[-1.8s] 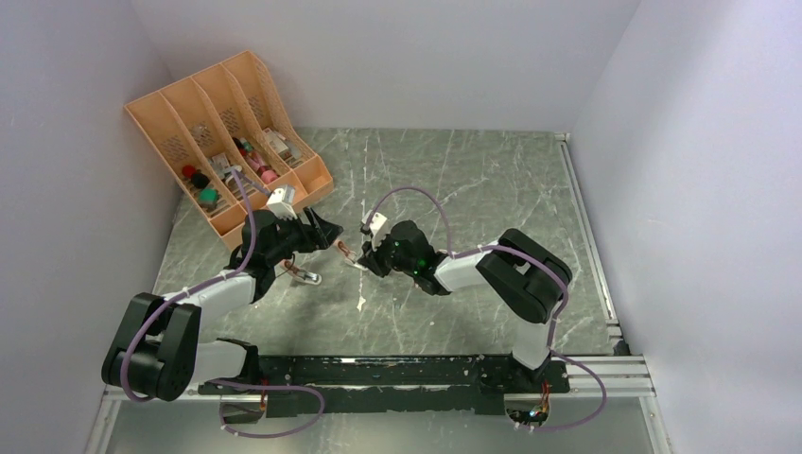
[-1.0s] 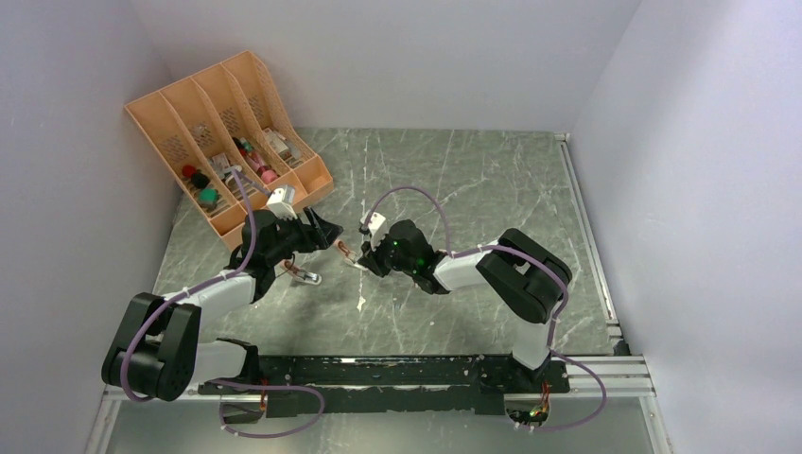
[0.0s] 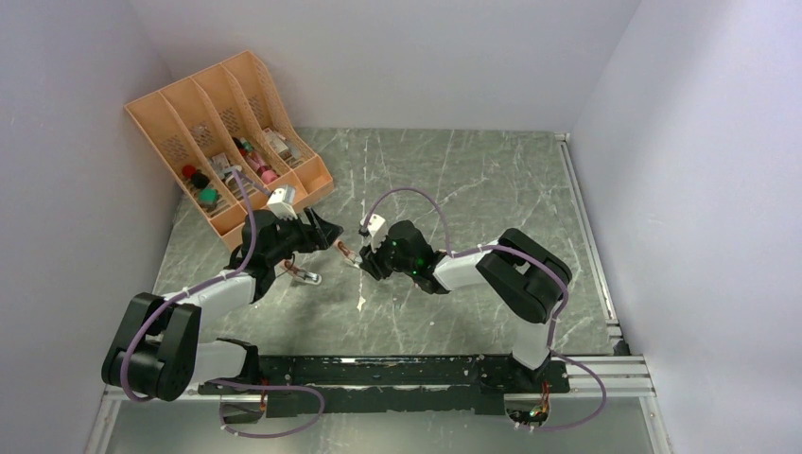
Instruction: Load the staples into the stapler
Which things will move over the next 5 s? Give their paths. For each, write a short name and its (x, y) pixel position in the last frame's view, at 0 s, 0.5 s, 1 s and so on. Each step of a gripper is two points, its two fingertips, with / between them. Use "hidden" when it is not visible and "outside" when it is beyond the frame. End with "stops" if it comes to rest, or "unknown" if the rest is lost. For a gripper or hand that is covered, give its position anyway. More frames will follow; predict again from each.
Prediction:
robot's left gripper: (322, 229)/(342, 228) (323, 230)/(342, 229) (323, 230)/(342, 229) (323, 230)/(342, 229) (323, 230)/(342, 229) (325, 230)/(344, 229) (325, 229)/(344, 229) (324, 231)/(344, 230) (312, 212)/(334, 213) (297, 202)/(322, 205) (295, 204)/(321, 208)
robot's right gripper: (360, 265)/(366, 257) (356, 253)/(363, 245) (357, 250)/(362, 245) (359, 257)/(363, 252) (359, 258)/(363, 252) (358, 267)/(366, 253) (361, 275)/(369, 258) (361, 271)/(370, 254) (386, 250)/(397, 241) (418, 267)/(428, 266) (418, 274)/(425, 274)

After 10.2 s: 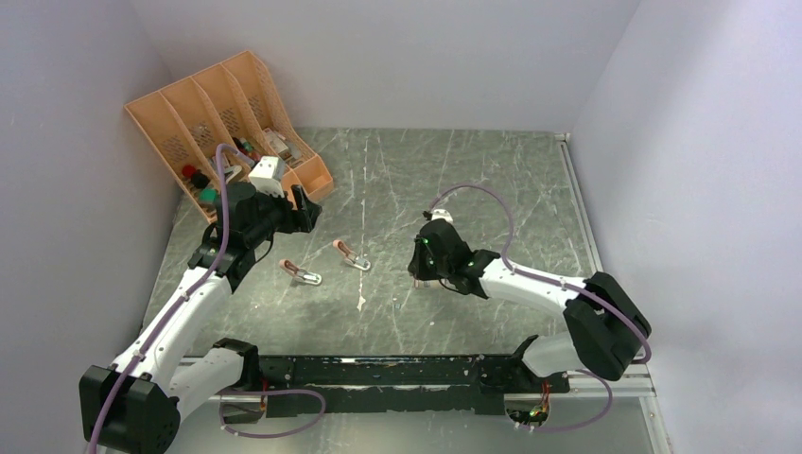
robot's right gripper: (410, 267)/(412, 267) (373, 294)/(375, 293) (363, 323)/(364, 322) (362, 322)/(365, 319) (365, 310)/(371, 304) (365, 316)/(373, 309) stops

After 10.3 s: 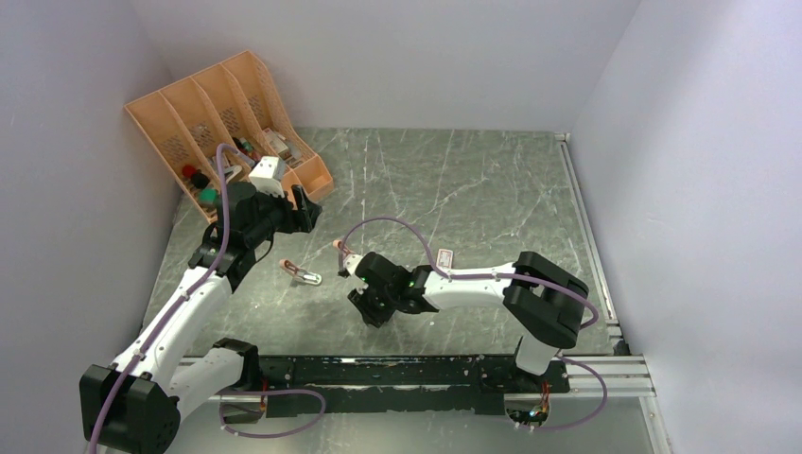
robot's right gripper: (365, 321)/(371, 313) (365, 322)/(371, 313) (367, 319)/(371, 313) (367, 319)/(370, 315) (365, 317)/(368, 314) (367, 313)/(370, 310) (373, 310)/(376, 307) (366, 309)/(368, 305) (354, 307)/(359, 297) (367, 297)/(374, 283) (362, 283)/(379, 258)

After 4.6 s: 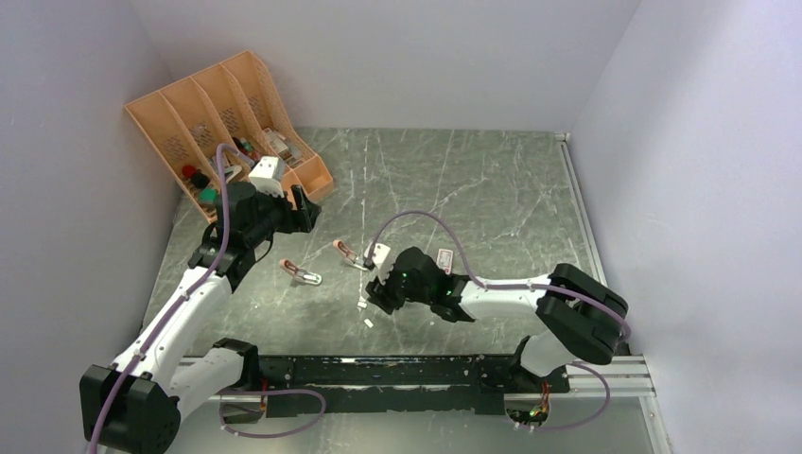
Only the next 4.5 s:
robot's right gripper: (368, 298)/(376, 282) (362, 281)/(381, 255) (368, 270)/(392, 241) (369, 286)/(388, 256) (366, 308)/(377, 279) (370, 311)/(379, 283) (366, 317)/(373, 288) (364, 319)/(371, 292) stops

